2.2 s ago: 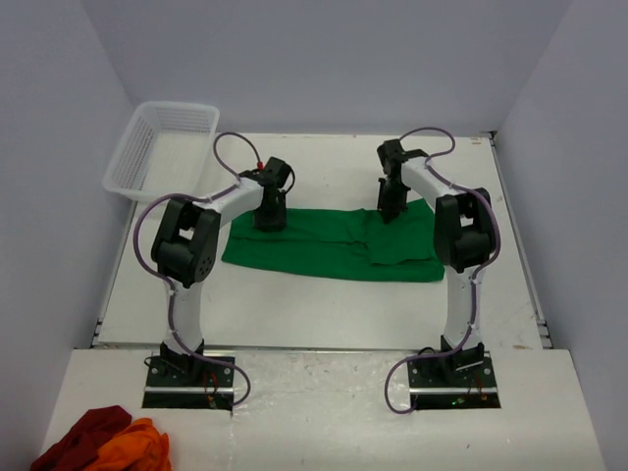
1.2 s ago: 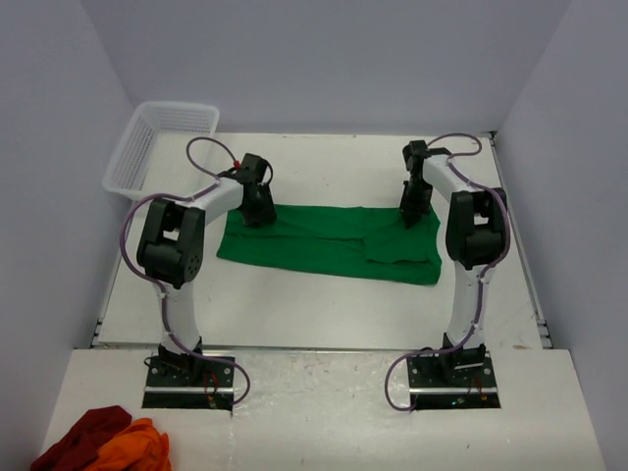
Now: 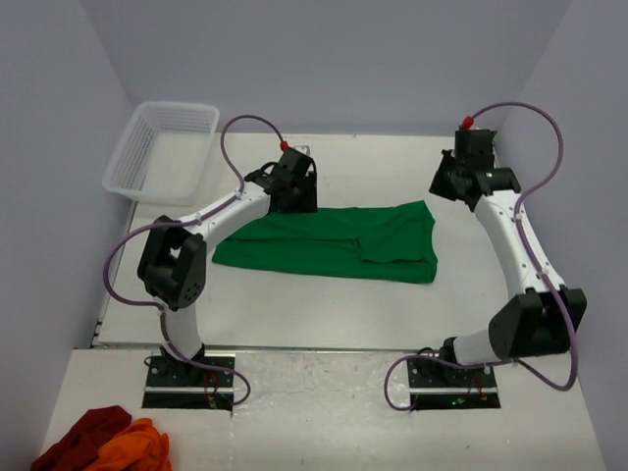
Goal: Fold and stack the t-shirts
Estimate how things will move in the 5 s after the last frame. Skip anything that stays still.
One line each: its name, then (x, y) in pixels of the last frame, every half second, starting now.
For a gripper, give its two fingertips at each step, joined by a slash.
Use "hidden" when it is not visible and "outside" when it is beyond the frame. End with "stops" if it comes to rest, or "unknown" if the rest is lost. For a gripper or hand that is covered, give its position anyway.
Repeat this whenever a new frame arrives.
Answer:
green t-shirt: (328, 243) (328, 243) (328, 243) (328, 243) (328, 242) (323, 232) (302, 214) stops
robot's left gripper: (299, 210)/(315, 209) (310, 215)/(326, 215) (308, 215)/(308, 215) (339, 206)/(339, 206) (366, 240)/(366, 240) (364, 225)/(364, 225) (334, 174)/(334, 174) (299, 182)/(299, 182) (250, 244)/(250, 244) (244, 254)/(244, 254) (249, 258)/(249, 258)
robot's right gripper: (434, 188)/(434, 188) (428, 179)/(438, 182) (399, 206)/(399, 206) (369, 233)/(369, 233) (380, 236)/(380, 236) (379, 237)/(379, 237) (371, 251)/(371, 251) (377, 231)/(377, 231) (377, 224)/(377, 224) (383, 223)/(383, 223) (388, 224)/(388, 224)

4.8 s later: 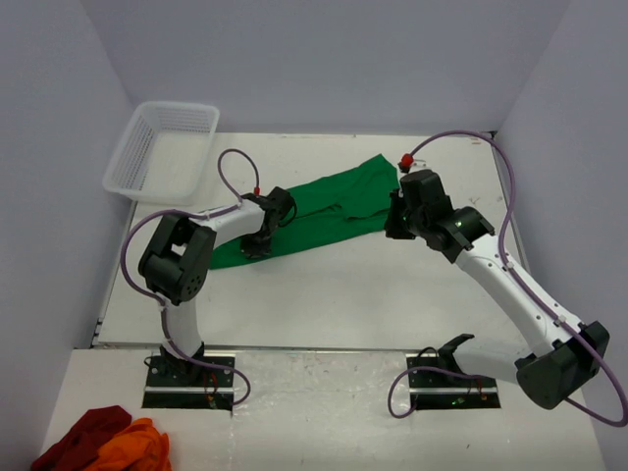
green t-shirt: (302, 214) (311, 217) (324, 226) (338, 235) (351, 243) (342, 238) (333, 234) (320, 234) (313, 236) stops
robot's left gripper: (248, 257)/(248, 257) (271, 265)/(271, 265) (354, 304)/(354, 304) (383, 240)/(383, 240) (367, 213)/(367, 213) (352, 209)/(352, 209) (333, 202)/(333, 202) (305, 204)/(305, 204) (295, 201)/(295, 201) (293, 189)/(294, 189) (280, 218)/(281, 217)
robot's right gripper: (386, 225)/(386, 225) (393, 223)/(393, 223) (406, 220)/(406, 220) (419, 206)/(419, 206) (431, 195)/(431, 195) (432, 198)/(432, 198) (426, 202)/(426, 202) (393, 226)/(393, 226) (361, 278)/(374, 278) (341, 319)/(351, 319) (333, 324)/(345, 326)

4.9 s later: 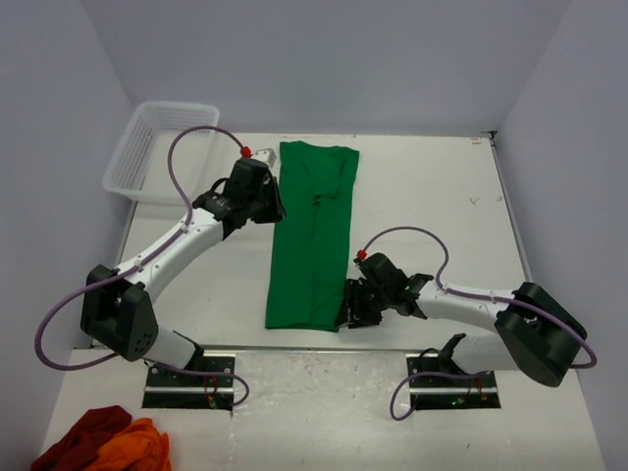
green t-shirt: (313, 236) (312, 236) (312, 236) (311, 236) (311, 236) (312, 236) (312, 236) (312, 236) (313, 240) (316, 230) (317, 218)
robot's left gripper: (283, 213)/(284, 213) (269, 236)/(271, 236) (257, 263)/(265, 263) (256, 293)/(267, 292) (256, 308)/(266, 307) (256, 327)/(265, 326) (261, 325)/(270, 323) (266, 323)/(266, 323) (265, 324)/(265, 324) (277, 303)/(277, 303) (286, 242)/(286, 242)
robot's right gripper: (335, 325)/(347, 326) (329, 327)/(335, 328) (332, 328)/(332, 328) (329, 329)/(329, 329) (328, 328)/(328, 328) (329, 327)/(329, 327) (330, 326)/(330, 326) (335, 327)/(335, 327) (345, 328)/(345, 328) (341, 308)/(341, 308) (352, 254)/(352, 254)

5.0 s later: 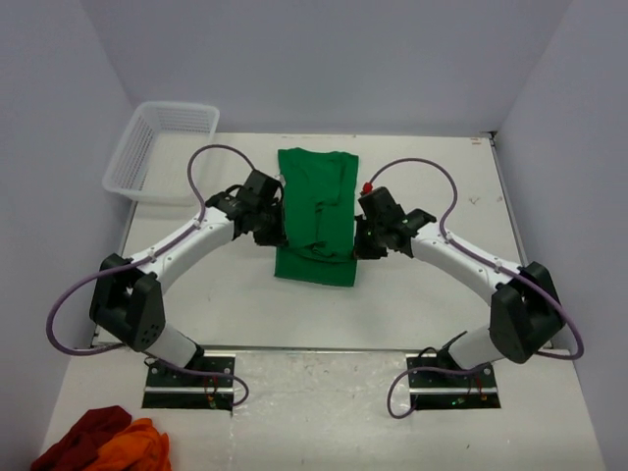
robot's left gripper: (287, 244)/(287, 244) (285, 228)/(285, 228) (286, 221)/(286, 221) (280, 215)/(285, 215) (280, 169)/(292, 168) (286, 228)/(286, 228) (276, 238)/(278, 238) (271, 247)/(274, 246) (262, 258)/(271, 257) (269, 267)/(278, 265) (276, 260)/(286, 259)
robot's right gripper: (352, 257)/(352, 257) (347, 233)/(347, 233) (347, 224)/(347, 224) (347, 219)/(347, 219) (351, 181)/(365, 183) (358, 234)/(369, 235) (353, 266)/(365, 267) (349, 263)/(359, 265) (353, 261)/(353, 261) stops

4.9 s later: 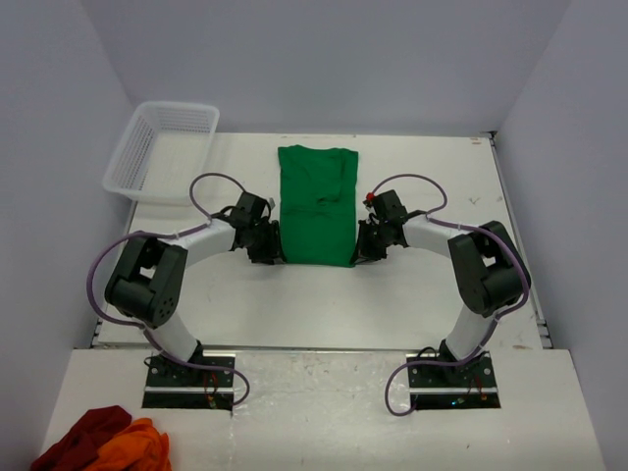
green t-shirt: (318, 206) (318, 206) (312, 221) (307, 243) (308, 246) (306, 233) (305, 224) stops
robot's left gripper: (275, 262)/(285, 260) (283, 258)/(287, 257) (284, 265)/(284, 265) (282, 292)/(282, 292) (276, 296)/(276, 296) (274, 220)/(274, 220) (275, 180)/(280, 179) (254, 176)/(266, 174) (272, 195)/(280, 193) (275, 194)/(284, 192) (277, 186)/(288, 184)
robot's right gripper: (352, 262)/(352, 262) (352, 262)/(352, 262) (352, 266)/(352, 266) (352, 294)/(352, 294) (359, 299)/(359, 299) (348, 224)/(348, 224) (339, 184)/(349, 185) (352, 190)/(372, 191) (342, 199)/(359, 201) (341, 203)/(350, 205) (346, 203)/(346, 203)

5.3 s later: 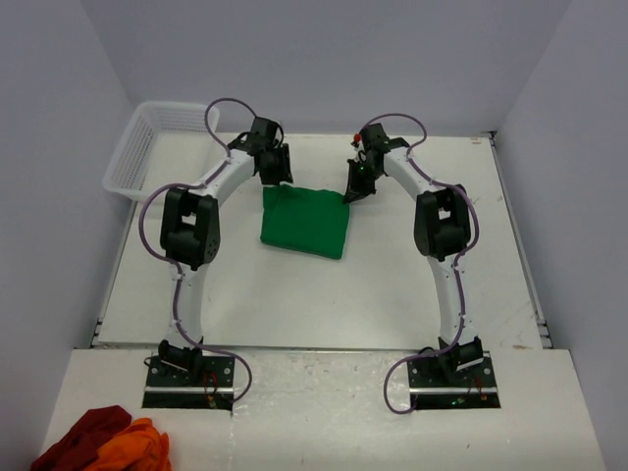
robot's left gripper: (281, 183)/(292, 182) (285, 189)/(288, 188) (285, 192)/(285, 192) (279, 184)/(279, 184) (272, 179)/(272, 179) (270, 174)/(273, 173) (260, 168)/(273, 167) (283, 180)/(283, 180) (279, 193)/(279, 193) (280, 192)/(280, 192) (276, 186)/(276, 186)
robot's right gripper: (346, 203)/(346, 203) (346, 203)/(346, 203) (348, 204)/(348, 204) (347, 197)/(347, 197) (339, 188)/(339, 188) (341, 195)/(341, 195) (344, 196)/(358, 196) (337, 195)/(337, 195) (336, 211)/(336, 211) (337, 221)/(337, 221) (341, 214)/(356, 216)

